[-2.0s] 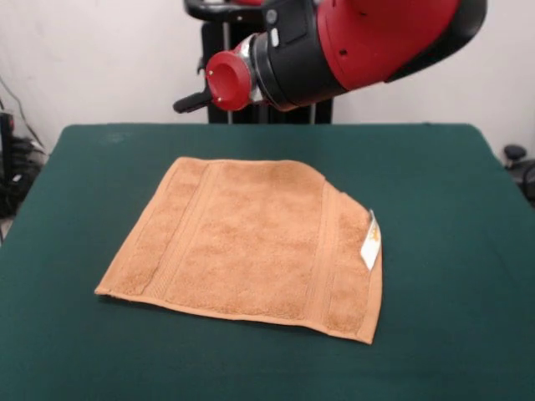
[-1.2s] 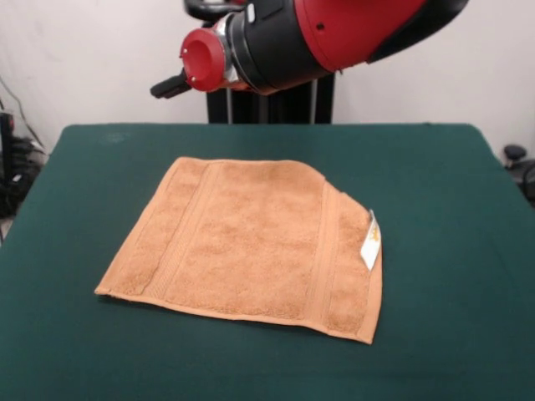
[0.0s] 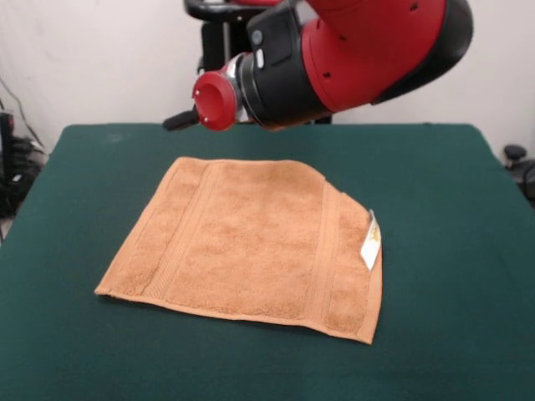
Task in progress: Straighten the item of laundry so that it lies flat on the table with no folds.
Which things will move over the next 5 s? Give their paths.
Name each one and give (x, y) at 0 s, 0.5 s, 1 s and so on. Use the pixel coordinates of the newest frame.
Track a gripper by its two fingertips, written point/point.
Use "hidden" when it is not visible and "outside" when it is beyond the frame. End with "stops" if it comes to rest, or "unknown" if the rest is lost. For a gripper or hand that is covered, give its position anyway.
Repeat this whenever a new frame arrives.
gripper: (177, 126)/(177, 126) (198, 143)/(198, 143) (227, 165)/(227, 165) (246, 188)/(246, 188) (266, 211)/(266, 211) (291, 240)/(291, 240) (313, 257)/(313, 257) (323, 261)/(323, 261) (336, 266)/(336, 266) (355, 270)/(355, 270) (363, 275)/(363, 275)

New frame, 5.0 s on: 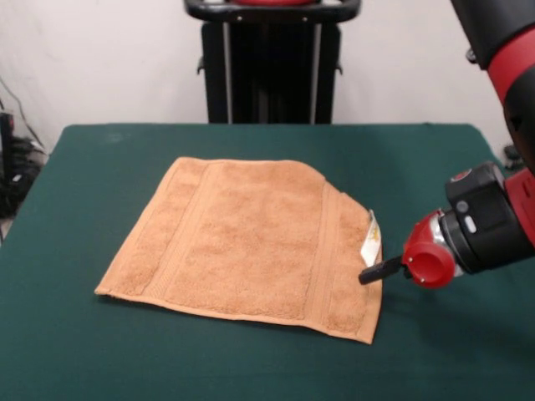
gripper: (364, 276)/(364, 276) (370, 288)/(370, 288) (374, 289)/(374, 289) (377, 289)/(377, 289) (379, 289)/(379, 289) (381, 290)/(381, 290) (388, 290)/(388, 290) (406, 289)/(406, 289) (413, 289)/(413, 289) (414, 283)/(414, 283) (412, 266)/(412, 266)

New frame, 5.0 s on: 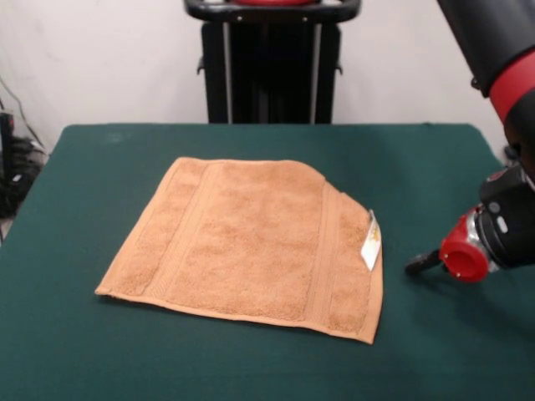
gripper: (412, 266)/(412, 266) (406, 262)/(406, 262) (405, 261)/(405, 261) (405, 261)/(405, 261) (404, 260)/(404, 260) (401, 256)/(401, 256) (391, 241)/(391, 241) (386, 226)/(386, 226) (387, 225)/(387, 225) (387, 239)/(387, 239) (387, 244)/(387, 244)

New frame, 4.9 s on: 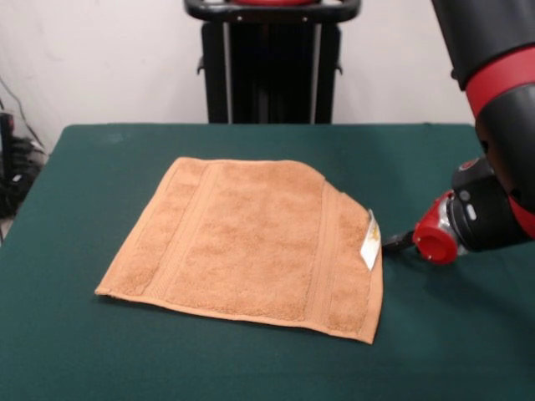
gripper: (387, 245)/(387, 245) (387, 244)/(387, 244) (380, 245)/(380, 245) (367, 238)/(367, 238) (354, 217)/(354, 217) (350, 209)/(350, 209) (348, 201)/(348, 201) (345, 196)/(345, 196) (340, 189)/(340, 189) (332, 178)/(332, 178) (331, 177)/(331, 177)

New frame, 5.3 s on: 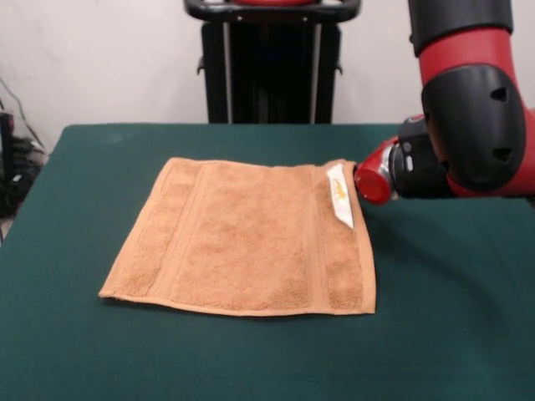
gripper: (332, 176)/(332, 176) (332, 176)/(332, 176) (332, 176)/(332, 176) (333, 177)/(333, 177) (334, 175)/(334, 175) (335, 174)/(335, 174) (337, 168)/(337, 168) (340, 161)/(340, 161) (341, 162)/(341, 162) (351, 164)/(351, 164) (356, 163)/(356, 163)

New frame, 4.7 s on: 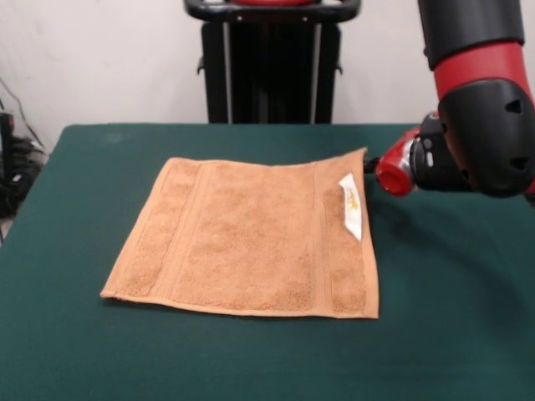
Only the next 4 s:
gripper: (353, 165)/(353, 165) (356, 161)/(356, 161) (355, 144)/(355, 144) (361, 128)/(361, 128) (376, 118)/(376, 118) (381, 109)/(381, 109) (332, 135)/(332, 135) (258, 162)/(258, 162) (202, 255)/(202, 255)

